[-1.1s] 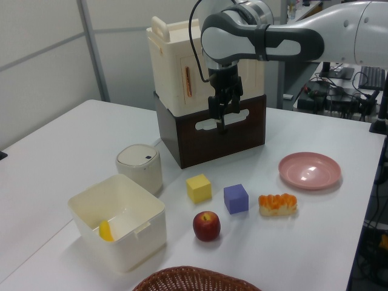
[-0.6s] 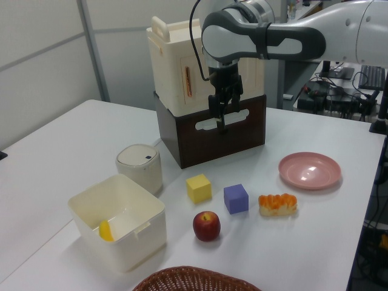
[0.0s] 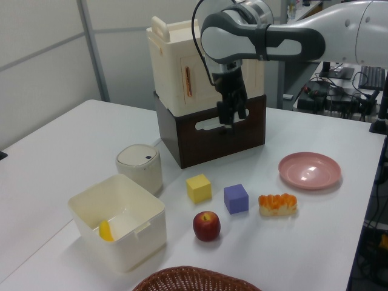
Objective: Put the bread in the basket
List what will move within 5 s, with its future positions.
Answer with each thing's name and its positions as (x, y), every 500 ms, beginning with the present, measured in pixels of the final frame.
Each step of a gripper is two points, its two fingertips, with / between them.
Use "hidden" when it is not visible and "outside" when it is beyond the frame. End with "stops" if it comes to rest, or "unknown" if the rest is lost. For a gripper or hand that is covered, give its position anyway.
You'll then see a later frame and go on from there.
orange-topped bread: (278, 205) (278, 205) (278, 205) (278, 205) (278, 205) (279, 204) (275, 194) (260, 181) (234, 204) (181, 254) hidden
gripper: (243, 120)/(233, 135) (258, 138)/(252, 153) (268, 159)/(264, 173) (272, 178)/(270, 192) (272, 190)/(271, 202) (273, 197)/(273, 199) (270, 189)/(269, 190) (260, 170)/(260, 171) (229, 185)/(228, 186) (196, 230)/(194, 234) (200, 195)/(186, 216)

